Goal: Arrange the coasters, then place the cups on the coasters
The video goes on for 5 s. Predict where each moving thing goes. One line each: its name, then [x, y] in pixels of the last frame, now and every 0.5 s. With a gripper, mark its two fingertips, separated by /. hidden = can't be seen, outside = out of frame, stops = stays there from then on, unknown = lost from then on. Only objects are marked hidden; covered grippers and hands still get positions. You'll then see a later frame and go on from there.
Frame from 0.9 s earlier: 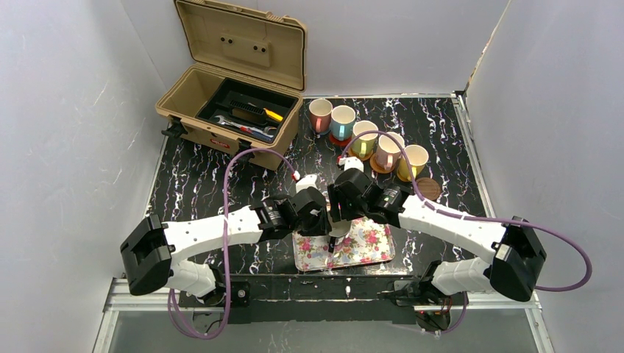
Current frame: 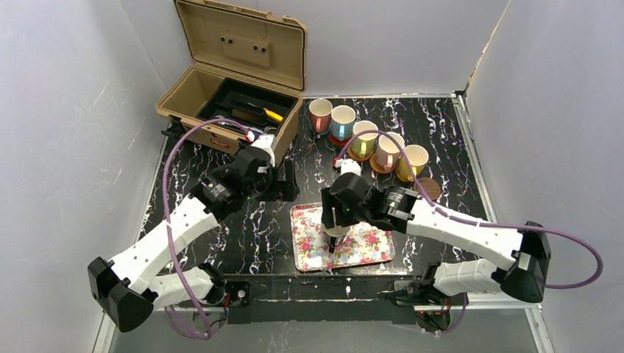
black mug with white interior: [336, 232] [334, 231] [332, 231] [332, 231] [332, 230] [350, 211] [374, 187] [403, 172] [431, 171] [443, 176] [455, 178]
left gripper: [292, 198]/[291, 178] [284, 199]/[284, 180] [279, 199]/[279, 180] [277, 199]/[277, 179] [277, 199]/[277, 179] [276, 199]/[276, 180] [275, 200]/[275, 180] [273, 200]/[273, 181] stops
right gripper: [328, 225]/[337, 227] [326, 226]/[333, 228] [324, 226]/[330, 229] [324, 226]/[329, 229] [323, 225]/[329, 227] [341, 207]/[347, 209] [365, 182]/[372, 184] [395, 168]/[402, 169] [423, 167]/[430, 168] [436, 171]/[442, 172] [447, 172]/[454, 173]

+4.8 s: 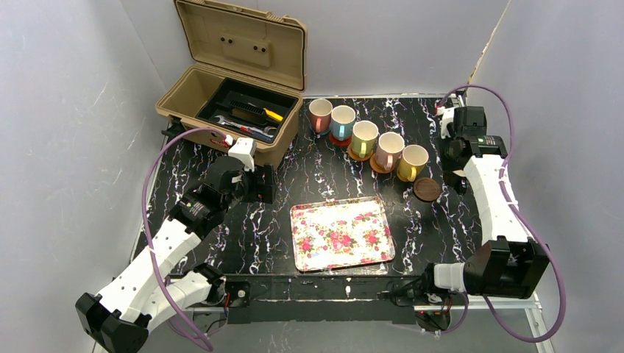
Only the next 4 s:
black mug with white interior: [457, 176] [450, 181] [445, 181] [441, 181] [437, 180] stops
left gripper: [268, 202]/[268, 181] [268, 202]/[268, 181] [268, 202]/[268, 181] [268, 202]/[268, 181] [269, 202]/[269, 181] [269, 202]/[269, 181] [269, 202]/[269, 181] [264, 200]/[263, 180] [248, 191]/[243, 172]
right gripper: [449, 171]/[456, 172] [442, 175]/[449, 175] [438, 174]/[445, 176] [435, 174]/[442, 176] [430, 173]/[437, 175] [428, 172]/[436, 174] [423, 168]/[437, 172] [421, 161]/[440, 162] [424, 160]/[442, 163]

